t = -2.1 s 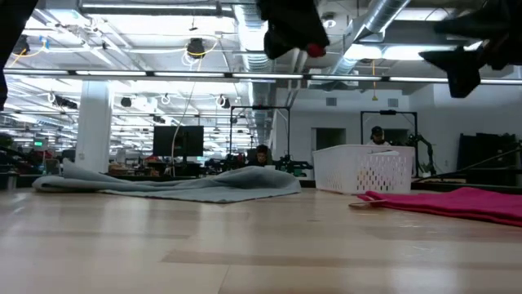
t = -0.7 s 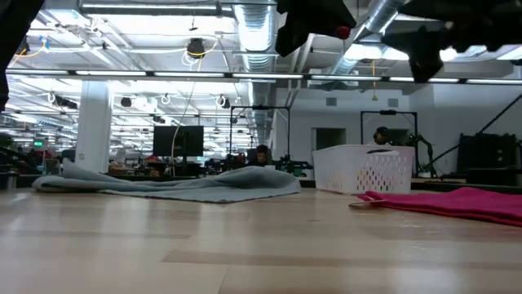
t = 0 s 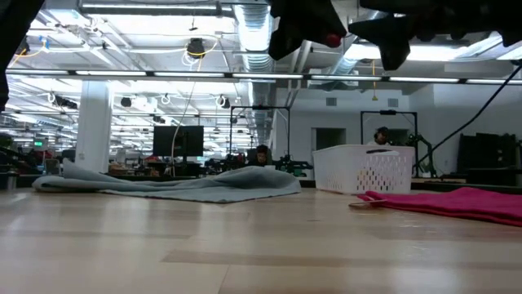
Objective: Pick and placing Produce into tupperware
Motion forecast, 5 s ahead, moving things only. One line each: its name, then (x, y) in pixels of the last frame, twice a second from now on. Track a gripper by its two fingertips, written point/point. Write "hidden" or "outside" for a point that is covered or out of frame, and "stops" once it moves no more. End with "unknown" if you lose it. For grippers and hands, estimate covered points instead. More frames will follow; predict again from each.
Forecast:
dark red cherry: (332, 39) (332, 39) (333, 38) (328, 38) (332, 46) (344, 44) (359, 33) (362, 51) (361, 97) hidden hidden
robot's left gripper: (339, 43)/(342, 37) (339, 43)/(342, 37) (340, 42)/(343, 36) (334, 44)/(339, 35) (309, 46)/(322, 22) outside outside outside (190, 12)/outside (183, 32)/outside (183, 34)/outside
robot's right gripper: (361, 1)/(348, 27) (359, 18)/(352, 33) (355, 27)/(355, 28) (354, 32)/(354, 32) (352, 36)/(352, 36) (363, 42)/(363, 42) (378, 23)/(378, 23) (378, 38)/(378, 38) (368, 94)/(368, 94) (363, 128)/(364, 128) (341, 101)/(349, 107)

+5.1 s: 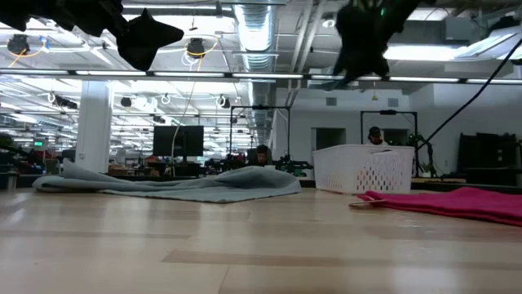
pink peach: hidden hidden hidden hidden hidden hidden hidden hidden (139, 85) (180, 52) (199, 45)
robot's left gripper: (183, 34)/outside (117, 97)/(89, 53) outside outside outside outside outside outside (64, 133)/(53, 127) (189, 71)/(186, 59) (199, 66)/(196, 55)
robot's right gripper: (333, 81)/(340, 90) (331, 9)/(329, 28) (317, 36)/(314, 52) (298, 68)/(294, 80) (300, 65)/(295, 77) (299, 64)/(295, 76) (299, 64)/(295, 76) (304, 9)/(288, 35) outside outside/(254, 20) (230, 16)/(229, 33)

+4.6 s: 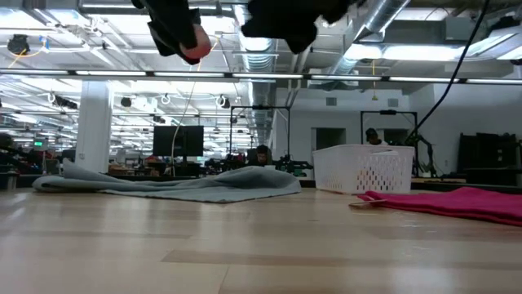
pink peach: (194, 42) (200, 46) (207, 45) (210, 43) (209, 44) (215, 53) (262, 21) (305, 15) (336, 65) (352, 122) hidden
robot's left gripper: (196, 65)/(192, 53) (200, 67)/(197, 56) (210, 66)/(208, 56) (212, 65)/(209, 54) (207, 68)/(204, 56) (185, 66)/(181, 53) outside outside (159, 17)/outside (159, 28)/(149, 8) (159, 28)/(149, 8)
robot's right gripper: (256, 11)/(248, 32) (228, 23)/(227, 39) (218, 38)/(219, 52) (217, 44)/(217, 55) (217, 47)/(217, 54) (222, 54)/(222, 61) (260, 31)/(260, 37) (311, 3)/(310, 10) (336, 66)/(338, 69) (352, 122)/(357, 124) (359, 145)/(363, 147)

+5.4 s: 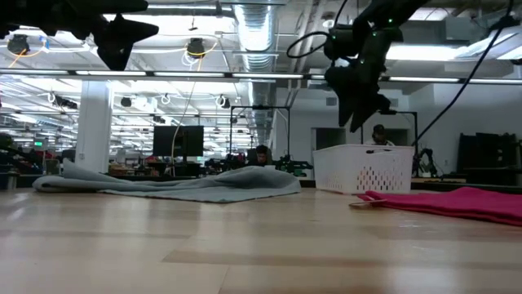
robot's left gripper: (159, 28)/(149, 8) (137, 14)/outside (3, 52)/outside outside outside outside outside outside outside outside outside
robot's right gripper: (339, 126)/(350, 132) (306, 90)/(313, 101) outside/(269, 21) (278, 42)/(274, 65) (282, 51)/(273, 74) (303, 21)/(285, 51) (314, 7)/(293, 39) (314, 10)/(294, 40) stops

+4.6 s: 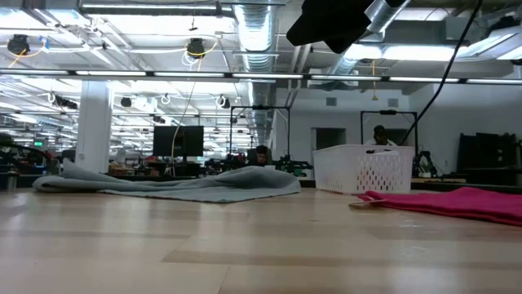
robot's left gripper: outside outside outside outside (43, 73)/(30, 72) outside outside outside outside outside outside
robot's right gripper: (313, 12)/(295, 39) (313, 12)/(295, 39) (312, 12)/(295, 39) (313, 12)/(295, 39) outside/(308, 20) outside outside outside outside outside outside

